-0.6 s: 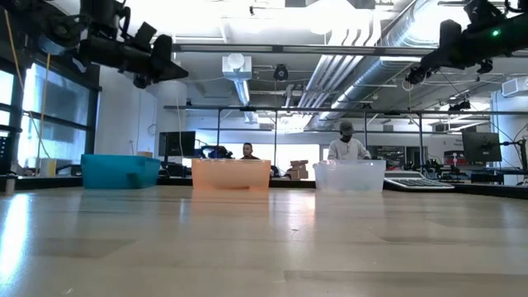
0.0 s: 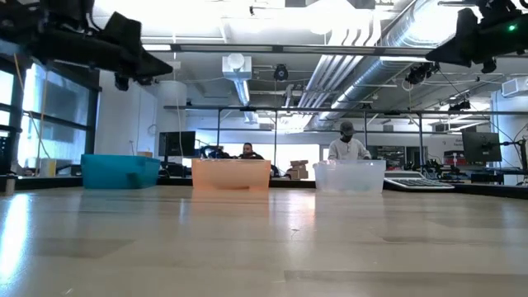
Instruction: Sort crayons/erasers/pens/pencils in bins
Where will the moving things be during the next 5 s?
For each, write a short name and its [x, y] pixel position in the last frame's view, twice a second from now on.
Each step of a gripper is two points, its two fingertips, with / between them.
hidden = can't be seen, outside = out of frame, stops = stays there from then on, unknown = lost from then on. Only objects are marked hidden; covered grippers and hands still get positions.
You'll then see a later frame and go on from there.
robot's left gripper: [173, 69]/[173, 69] [170, 68]/[170, 68] [168, 64]/[168, 64] [150, 71]/[150, 71] [139, 67]/[139, 67] [144, 75]/[144, 75] [146, 82]/[146, 82] stops
robot's right gripper: [424, 60]/[424, 60] [408, 69]/[408, 69] [399, 81]/[399, 81] [398, 79]/[398, 79] [402, 88]/[402, 88] [399, 93]/[399, 93] stops

